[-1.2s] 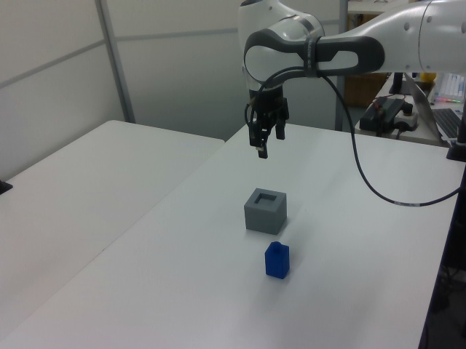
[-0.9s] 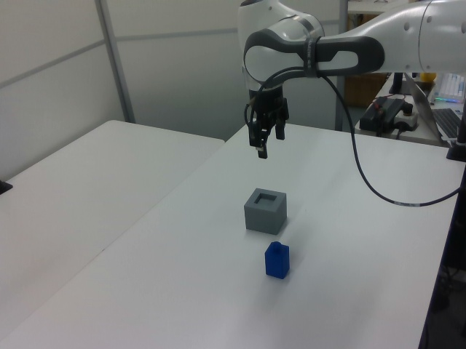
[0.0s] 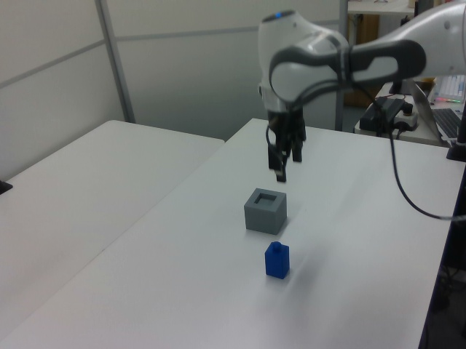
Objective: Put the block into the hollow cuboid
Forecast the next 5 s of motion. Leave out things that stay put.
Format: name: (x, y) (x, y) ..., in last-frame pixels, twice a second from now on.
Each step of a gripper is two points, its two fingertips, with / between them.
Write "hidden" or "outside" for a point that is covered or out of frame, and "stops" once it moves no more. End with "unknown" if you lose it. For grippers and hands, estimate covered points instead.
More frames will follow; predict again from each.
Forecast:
blue block with knob: (277, 260) (277, 260) (277, 260) (274, 257) (259, 234) (259, 186) (262, 185) (265, 188) stops
gripper: (297, 162)/(282, 180) (293, 208)/(282, 230) (289, 237)/(279, 261) (287, 250)/(280, 266) (270, 228)/(264, 241) (269, 172)/(262, 182) (273, 178)/(267, 188) (276, 180)/(269, 190) (277, 181)/(271, 190) (278, 183)/(272, 194) (274, 167)/(264, 184)

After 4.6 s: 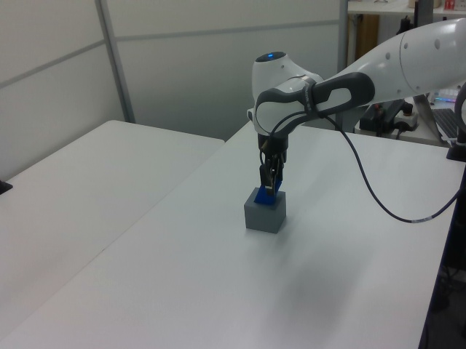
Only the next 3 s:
gripper: (279, 181)/(271, 194) (272, 162)/(261, 179) (281, 141)/(269, 157) (286, 137)/(271, 152) stops

